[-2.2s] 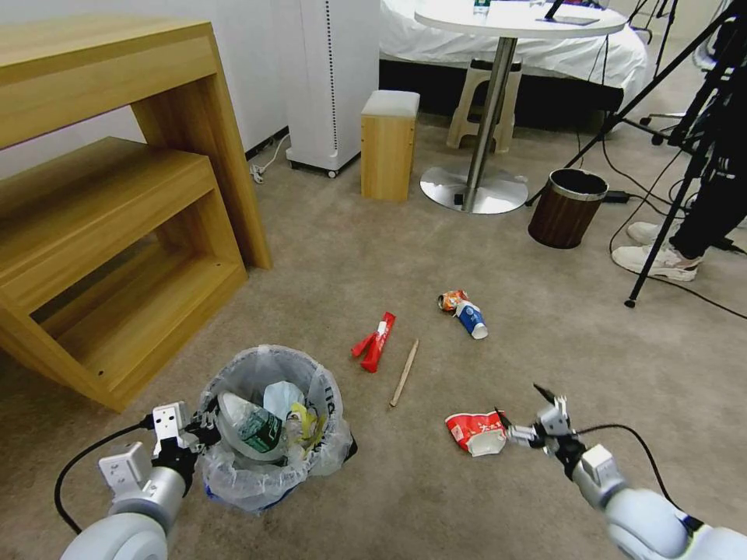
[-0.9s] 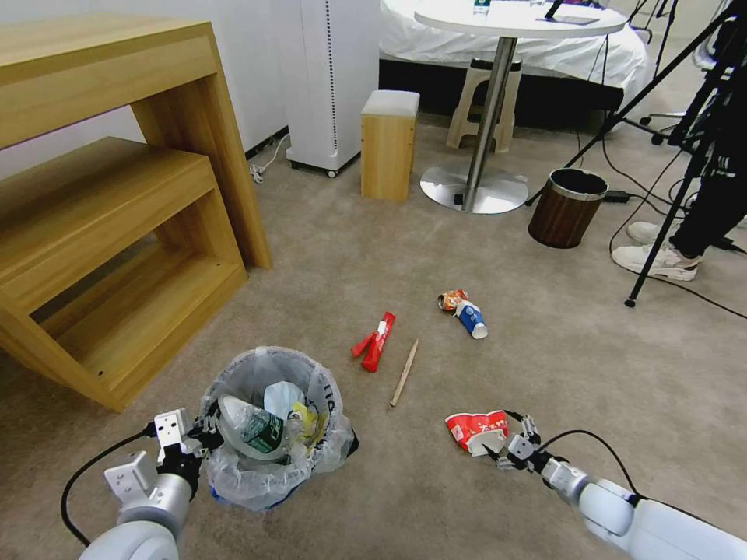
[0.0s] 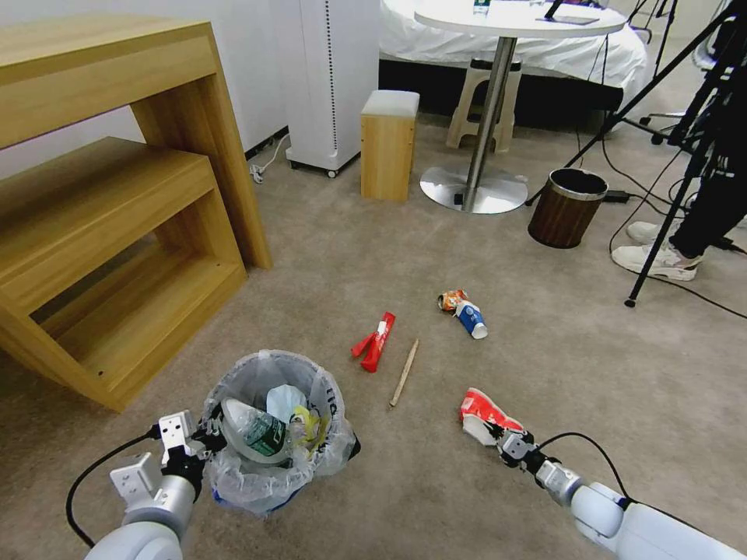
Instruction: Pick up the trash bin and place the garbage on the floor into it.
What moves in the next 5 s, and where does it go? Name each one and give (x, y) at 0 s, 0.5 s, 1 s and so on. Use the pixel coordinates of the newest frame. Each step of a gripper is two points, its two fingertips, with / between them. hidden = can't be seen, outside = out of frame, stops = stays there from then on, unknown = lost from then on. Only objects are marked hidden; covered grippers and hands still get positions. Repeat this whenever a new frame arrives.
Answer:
trash bin with plastic liner: (281, 433) (277, 435) (275, 434) (268, 439) (269, 435) (270, 435) (271, 436) stops
crushed red paper cup: (488, 418) (468, 334) (378, 250) (307, 291) (273, 368) (271, 397) (285, 408) (290, 416) stops
robot's right gripper: (486, 423)/(486, 423) (473, 337)/(473, 337) (395, 262)/(395, 262) (334, 288)/(334, 288) (272, 378)/(272, 378) (288, 416)/(288, 416) (307, 379)/(293, 402) (372, 277)/(332, 306) (472, 276)/(430, 279) (491, 342)/(453, 335) (454, 352)/(420, 346)

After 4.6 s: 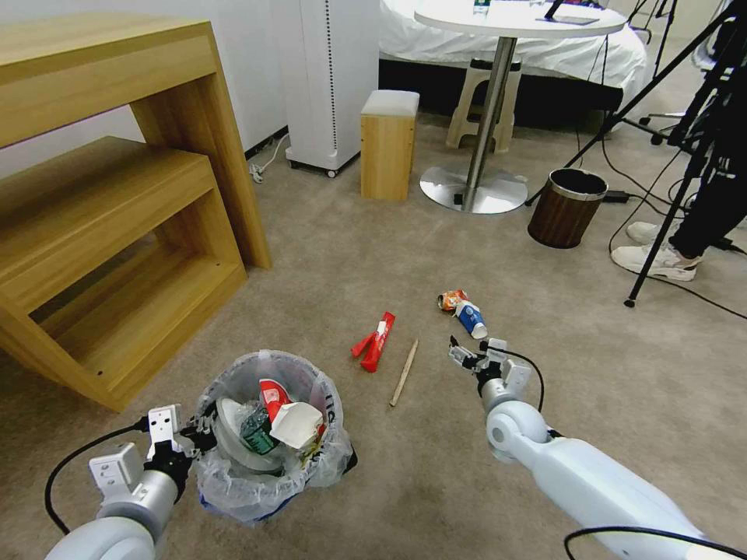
robot's right gripper: (489, 347)/(452, 338) (436, 355)/(402, 350) (425, 378)/(391, 370) (427, 393)/(396, 387) (430, 392)/(398, 388) (430, 387)/(401, 385) (423, 383)/(399, 382) (414, 381)/(401, 382) (414, 385)/(412, 386) (415, 388)/(415, 388) (419, 384)/(401, 387)

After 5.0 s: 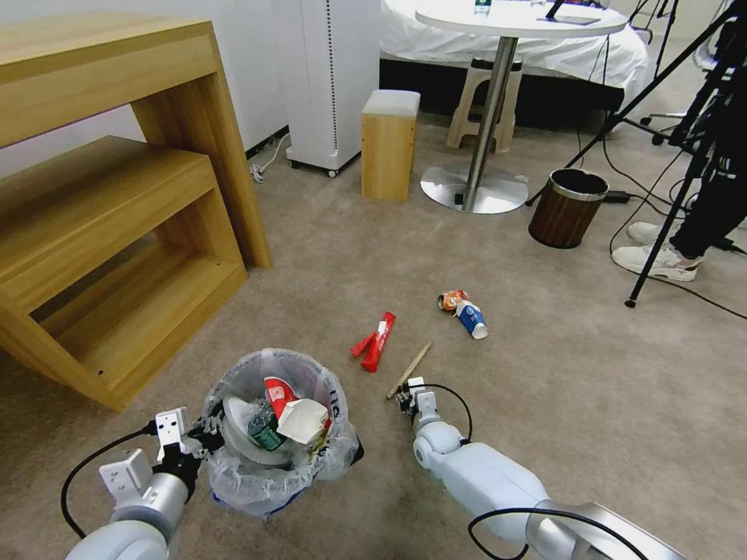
trash bin with plastic liner: (282, 433) (282, 435) (283, 438) (284, 438) (285, 436) (283, 436) (279, 434) (278, 428) (281, 420) stops
crushed red paper cup: (298, 412) (297, 413) (297, 416) (299, 417) (300, 414) (297, 413) (293, 412) (292, 407) (296, 399) stops
wooden stick: (409, 371) (408, 370) (407, 369) (409, 368) (414, 367) (409, 366) (393, 314) (327, 260) (250, 267) (235, 322) (231, 336)
robot's left gripper: (224, 405)/(224, 405) (223, 407)/(223, 407) (224, 409)/(224, 409) (225, 411)/(226, 410) (226, 409)/(226, 409) (227, 406)/(227, 406) (218, 407)/(218, 407) (219, 402)/(220, 402) (221, 394)/(221, 394) stops
robot's right gripper: (419, 384)/(401, 387) (429, 376)/(395, 380) (429, 373)/(396, 376) (430, 376)/(401, 379) (420, 378)/(408, 379) (419, 382)/(419, 382) (411, 344)/(411, 344) (354, 288)/(354, 289) (295, 302)/(295, 302) (289, 344)/(288, 344) (284, 354)/(284, 355)

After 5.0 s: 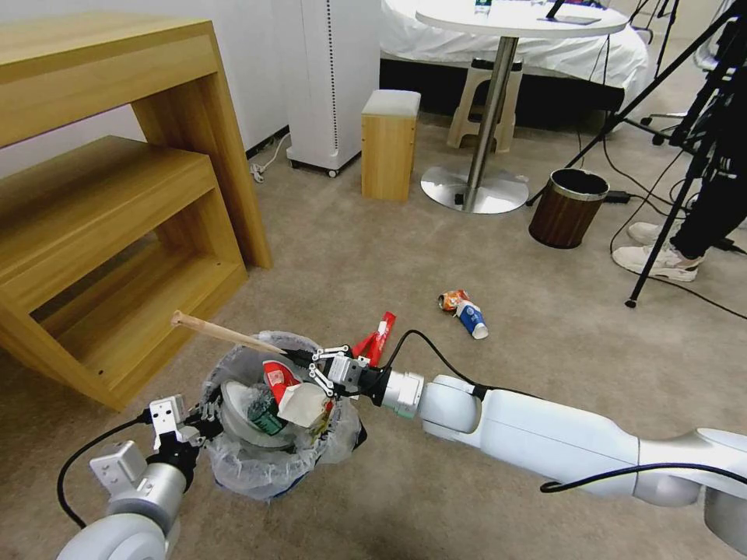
trash bin with plastic liner: (282, 417) (278, 411) (277, 413) (277, 416) (276, 419) (278, 423) (280, 426) (272, 425) (258, 422) (245, 419) (236, 415)
crushed red paper cup: (296, 396) (294, 393) (293, 395) (294, 398) (292, 401) (294, 406) (296, 410) (289, 409) (277, 406) (264, 403) (256, 399)
wooden stick: (231, 336) (244, 353) (259, 352) (268, 360) (269, 369) (271, 373) (273, 376) (266, 375) (253, 372) (240, 370) (231, 366)
red plastic wrapper: (375, 342) (375, 342) (375, 342) (375, 342) (375, 342) (375, 342) (375, 342) (375, 349) (377, 360) (378, 371) (378, 383)
robot's left gripper: (222, 390)/(222, 390) (218, 385)/(219, 385) (219, 385)/(219, 385) (221, 387)/(221, 387) (219, 392)/(220, 391) (220, 396)/(220, 396) (222, 396)/(222, 396) (223, 401)/(223, 401) (215, 393)/(215, 393) (192, 393)/(193, 393) (177, 389)/(178, 389)
robot's right gripper: (284, 354)/(284, 355) (297, 369)/(297, 370) (311, 371)/(309, 378) (317, 346)/(303, 383) (350, 275)/(311, 311) (457, 261)/(414, 266) (533, 292)/(484, 295) (560, 298)/(508, 303) (559, 299)/(507, 304) (554, 298)/(503, 303) (549, 300)/(500, 305)

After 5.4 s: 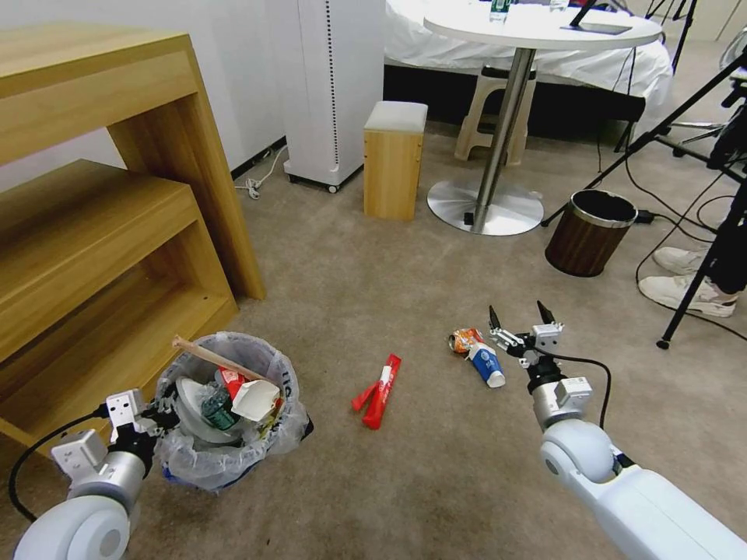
trash bin with plastic liner: (232, 412) (237, 413) (245, 420) (246, 421) (247, 422) (249, 423) (249, 423) (250, 423) (250, 422) (252, 418) (260, 409)
crushed red paper cup: (251, 396) (254, 398) (263, 403) (263, 404) (264, 405) (265, 406) (265, 406) (265, 405) (265, 405) (268, 401) (277, 393)
wooden stick: (226, 363) (231, 367) (238, 372) (239, 373) (240, 374) (242, 376) (242, 376) (242, 376) (242, 376) (243, 371) (253, 361)
red plastic wrapper: (378, 392) (379, 397) (379, 397) (379, 397) (378, 397) (377, 397) (389, 380) (401, 363) (379, 331) (319, 329) (270, 361)
robot's left gripper: (177, 387)/(177, 387) (181, 389)/(181, 389) (188, 396)/(189, 396) (186, 400)/(187, 400) (189, 401)/(189, 401) (191, 401)/(192, 401) (195, 399)/(195, 399) (194, 400)/(195, 400) (193, 400)/(193, 400) (193, 397)/(193, 397) (203, 386)/(203, 386)
robot's right gripper: (538, 304)/(490, 309) (516, 314)/(471, 318) (445, 341)/(409, 332) (413, 381)/(379, 371) (415, 393)/(384, 385) (400, 395)/(372, 391) (396, 399)/(387, 399) (394, 380)/(393, 380) (384, 326)/(383, 327) (323, 338)/(322, 339) (281, 368)/(280, 369)

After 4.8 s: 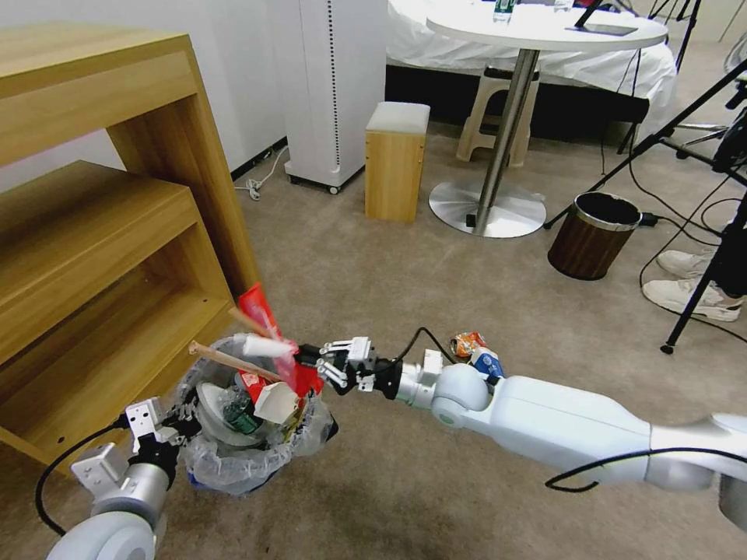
trash bin with plastic liner: (254, 414) (264, 409) (265, 410) (264, 416) (256, 434) (253, 439) (259, 434) (263, 434) stops
crushed red paper cup: (271, 397) (279, 392) (280, 393) (279, 396) (273, 413) (274, 419) (281, 414) (284, 415) stops
wooden stick: (245, 366) (257, 365) (257, 368) (255, 373) (250, 392) (249, 394) (253, 387) (258, 388) stops
red plastic wrapper: (278, 343) (260, 370) (262, 382) (257, 401) (244, 422) (244, 425) (250, 420) (255, 421) stops
robot's left gripper: (197, 391)/(198, 391) (207, 384)/(207, 384) (206, 382)/(207, 382) (206, 389)/(206, 389) (201, 409)/(202, 409) (199, 410)/(199, 410) (207, 401)/(207, 401) (210, 402)/(210, 402) stops
robot's right gripper: (287, 353)/(286, 355) (264, 380)/(264, 382) (276, 388)/(276, 390) (282, 382)/(276, 409) (286, 355)/(271, 413) (329, 285)/(295, 326) (495, 230)/(451, 240) (558, 250)/(509, 258) (565, 258)/(516, 266) stops

